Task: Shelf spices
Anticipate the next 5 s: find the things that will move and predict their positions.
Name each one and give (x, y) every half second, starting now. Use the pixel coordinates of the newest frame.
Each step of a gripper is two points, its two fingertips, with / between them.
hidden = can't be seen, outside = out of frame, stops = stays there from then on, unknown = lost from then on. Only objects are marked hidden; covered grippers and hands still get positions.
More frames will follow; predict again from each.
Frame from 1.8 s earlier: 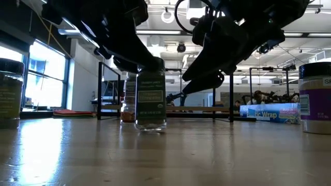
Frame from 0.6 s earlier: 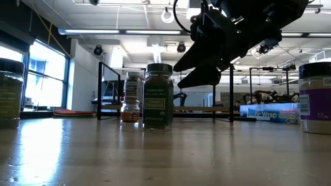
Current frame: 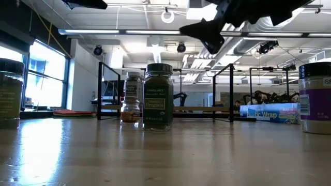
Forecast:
green-label oregano jar: (158, 97) (158, 97) (157, 97) (158, 91) (158, 73) (157, 88) (157, 89) stops
robot's left gripper: (109, 6)/outside (110, 8)/outside (111, 10)/outside (111, 10)/outside (113, 6)/outside outside outside outside outside stops
robot's right gripper: outside/(181, 30) (173, 27)/(176, 45) (138, 65)/(150, 73) (144, 72)/(152, 77) (152, 56)/(154, 59) (149, 72)/(151, 74) (149, 74)/(152, 75) (148, 57)/(151, 59) (151, 94)/(151, 94) (157, 96)/(157, 96) (156, 93)/(156, 93)

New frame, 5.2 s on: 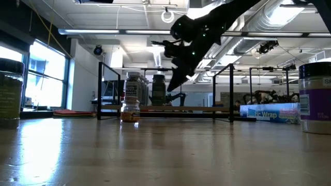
robot's left gripper: (115, 0)/outside outside outside outside (116, 0)/outside (116, 0)/outside (116, 0)/outside (116, 1)/outside (111, 4)/outside (20, 18)/outside outside
robot's right gripper: (168, 91)/(168, 91) (166, 93)/(167, 93) (172, 97)/(173, 97) (165, 96)/(166, 96) (162, 93)/(163, 93) (147, 87)/(148, 87) (146, 86)/(147, 86) (146, 82)/(147, 82) (144, 53)/(144, 53) (155, 29)/(156, 29) (158, 11)/(159, 11)

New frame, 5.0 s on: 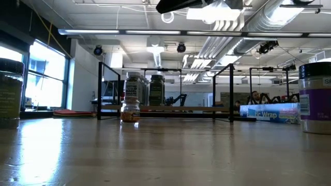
green-label spice jar: hidden hidden hidden (2, 83) (2, 83) (2, 83) (3, 82) (86, 50) (156, 53) (158, 73) (156, 84)
robot's left gripper: outside outside outside (88, 33)/(76, 8) outside outside (10, 56)/outside (86, 32)/(64, 19) (168, 45)/(166, 43) (163, 63)/(161, 63) (161, 76)/(159, 77)
robot's right gripper: (158, 11)/(159, 11) (158, 11)/(159, 11) (159, 6)/(160, 7) (161, 1)/(162, 2) (161, 3)/(162, 4) (161, 3)/(162, 4) (162, 3)/(163, 4) outside outside outside outside

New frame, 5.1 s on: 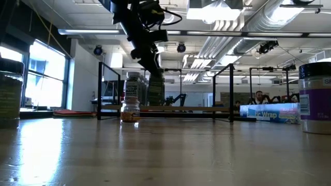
robot's left gripper: (161, 76)/(159, 78) (160, 76)/(159, 78) (160, 76)/(158, 78) (159, 76)/(158, 79) (159, 68)/(158, 70) (150, 53)/(150, 55) (152, 74)/(152, 75) (154, 72)/(155, 73) (155, 72)/(156, 73) (155, 73)/(155, 74) (158, 72)/(159, 73)

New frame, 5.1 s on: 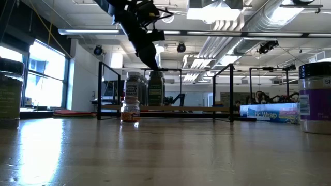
robot's left gripper: (158, 72)/(158, 73) (156, 74)/(157, 75) (160, 72)/(161, 73) (159, 72)/(160, 73) (159, 76)/(160, 77) (162, 78)/(162, 78) (163, 71)/(163, 72) (162, 46)/(163, 47) (155, 16)/(156, 16) (136, 4)/(137, 2) (98, 1)/outside
robot's right gripper: outside outside outside outside outside outside outside outside outside outside (168, 14)/(169, 15)

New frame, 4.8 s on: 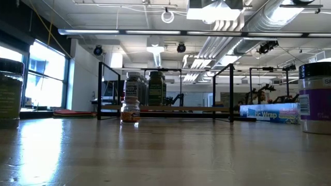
purple-label spice jar: (318, 98) (318, 98) (318, 98) (318, 98) (318, 98) (318, 98) (318, 98) (318, 98) (317, 98) (317, 98) (299, 95)
robot's left gripper: outside (86, 10)/(86, 8) (85, 8)/(84, 5) (85, 8)/(84, 5) (84, 7)/(83, 4) (87, 8)/(86, 5) (90, 13)/(89, 12) (90, 14)/(89, 12) (86, 10)/(85, 8) (86, 10)/(85, 8) (90, 9)/(90, 7)
robot's right gripper: outside (153, 59)/(153, 59) (148, 84)/(149, 84) (151, 87)/(152, 87) (161, 65)/(161, 65) outside outside outside outside/(324, 82) outside/(310, 87) (251, 50)/(248, 57)

